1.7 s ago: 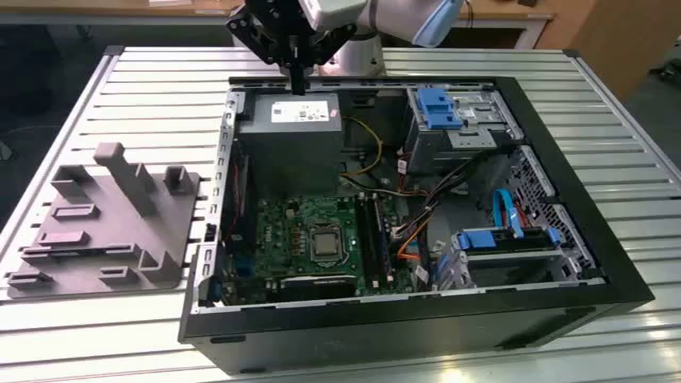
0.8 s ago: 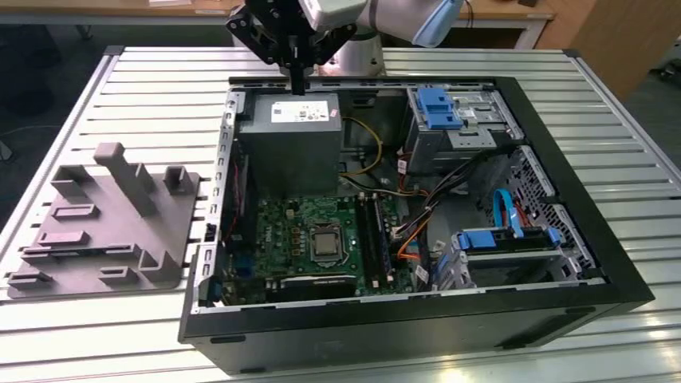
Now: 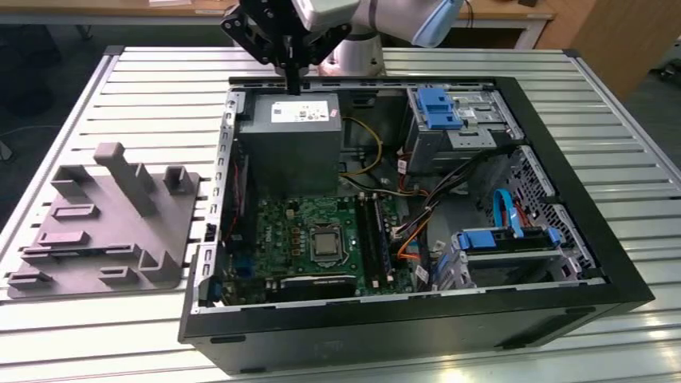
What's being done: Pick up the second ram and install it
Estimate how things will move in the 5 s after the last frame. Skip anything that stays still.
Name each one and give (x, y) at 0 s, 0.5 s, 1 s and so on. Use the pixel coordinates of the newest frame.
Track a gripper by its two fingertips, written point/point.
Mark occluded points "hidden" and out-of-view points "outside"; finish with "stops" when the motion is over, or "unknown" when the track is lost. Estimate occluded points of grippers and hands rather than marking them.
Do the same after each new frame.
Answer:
gripper: (297, 96)/(297, 96) (290, 96)/(290, 96) (283, 97)/(283, 97) (276, 97)/(276, 97) (269, 97)/(268, 97) (260, 97)/(260, 97) (251, 98)/(251, 98) (242, 98)/(241, 98) (230, 98)/(230, 98) (219, 99)/(219, 99) (208, 99)/(208, 99)

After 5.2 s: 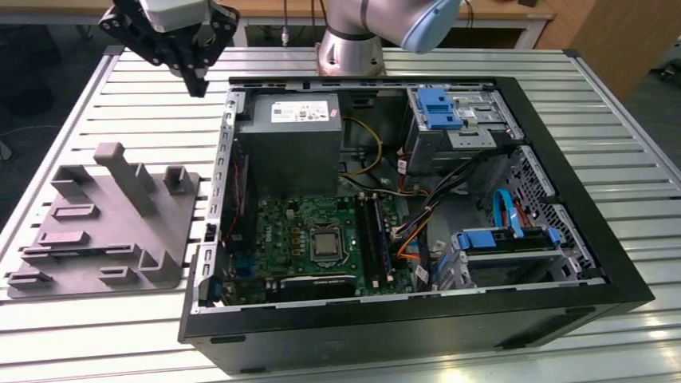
gripper: (203, 99)/(203, 99) (192, 99)/(192, 99) (180, 100)/(180, 100) (169, 100)/(169, 100) (159, 101)/(159, 101) (150, 102)/(150, 102) (141, 104)/(141, 104) (133, 106)/(132, 106) (124, 109)/(124, 109) (119, 113)/(118, 113) (114, 118)/(114, 118)

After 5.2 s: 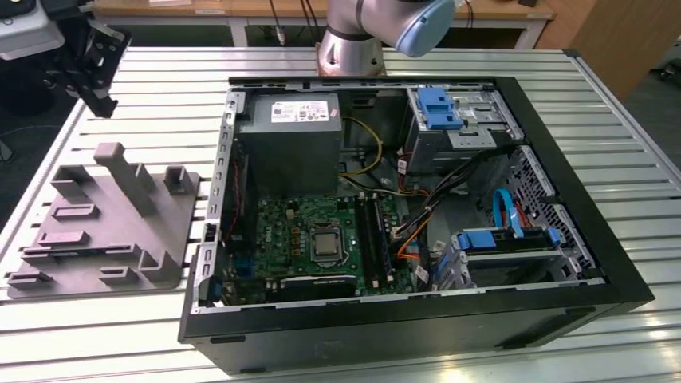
gripper: (112, 119)/(112, 119) (106, 124)/(106, 124) (100, 129)/(100, 129) (95, 134)/(95, 134) (88, 140)/(88, 140) (83, 146)/(83, 146) (79, 153)/(78, 153) (74, 159)/(74, 159) (69, 165)/(69, 165) (65, 171)/(65, 171) (61, 177)/(60, 177)

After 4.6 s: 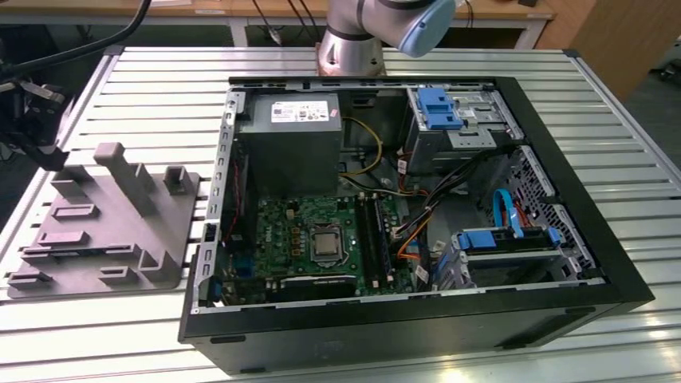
gripper: (64, 172)/(64, 172) (60, 178)/(60, 178) (56, 184)/(56, 184) (53, 191)/(53, 191) (53, 198)/(53, 198) (55, 204)/(55, 204) (55, 209)/(55, 209) (50, 212)/(50, 212) (47, 214)/(46, 214) (46, 217)/(46, 217) (47, 221)/(47, 221)

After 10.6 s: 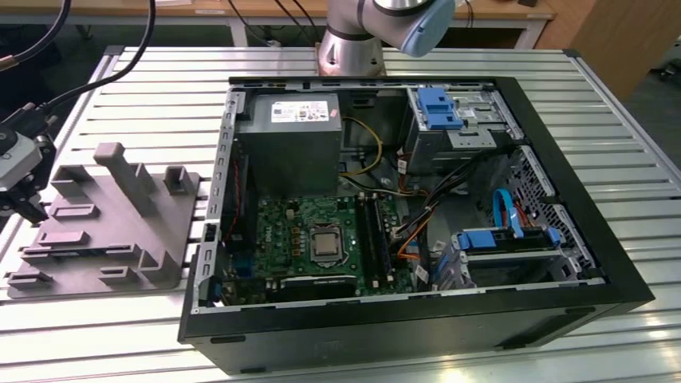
gripper: (46, 223)/(46, 223) (46, 223)/(46, 224) (46, 224)/(46, 224) (46, 225)/(46, 225) (46, 226)/(46, 226) (46, 227)/(46, 227) (47, 229)/(46, 229) (48, 230)/(47, 231) (49, 232)/(49, 233) (50, 235)/(50, 235) (52, 237)/(52, 237)

